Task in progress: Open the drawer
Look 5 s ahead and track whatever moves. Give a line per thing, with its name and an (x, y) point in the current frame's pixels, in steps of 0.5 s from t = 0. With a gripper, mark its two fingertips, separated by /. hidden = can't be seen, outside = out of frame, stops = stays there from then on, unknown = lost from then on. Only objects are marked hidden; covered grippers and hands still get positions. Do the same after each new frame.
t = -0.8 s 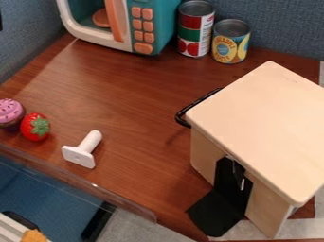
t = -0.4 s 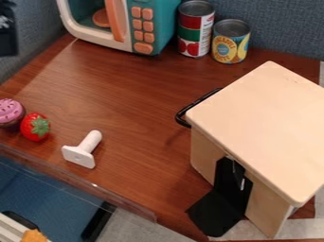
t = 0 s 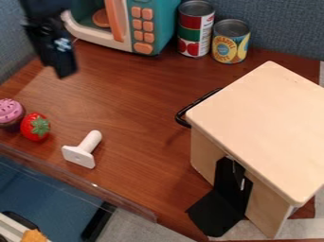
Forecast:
wooden drawer with red front: (244, 137) (244, 137) (244, 137) (244, 137) (244, 137) (244, 137) (223, 120) (198, 103) (188, 96) (183, 99) (189, 97)
blue cloth: hidden hidden hidden hidden hidden hidden hidden (193, 91) (187, 87) (183, 90) (188, 89)
beige toy potato: hidden hidden hidden hidden hidden hidden hidden (198, 102) (190, 98) (185, 102) (190, 100)
black robot gripper: (46, 65)/(67, 77) (106, 86)/(133, 98) (153, 90)/(181, 103) (171, 92)/(199, 105) (180, 99)/(199, 106) (190, 105)/(199, 108) (168, 89)/(174, 88) (145, 75)/(151, 73) (137, 68)/(144, 67) (137, 69)/(144, 68) (141, 69)/(147, 67)

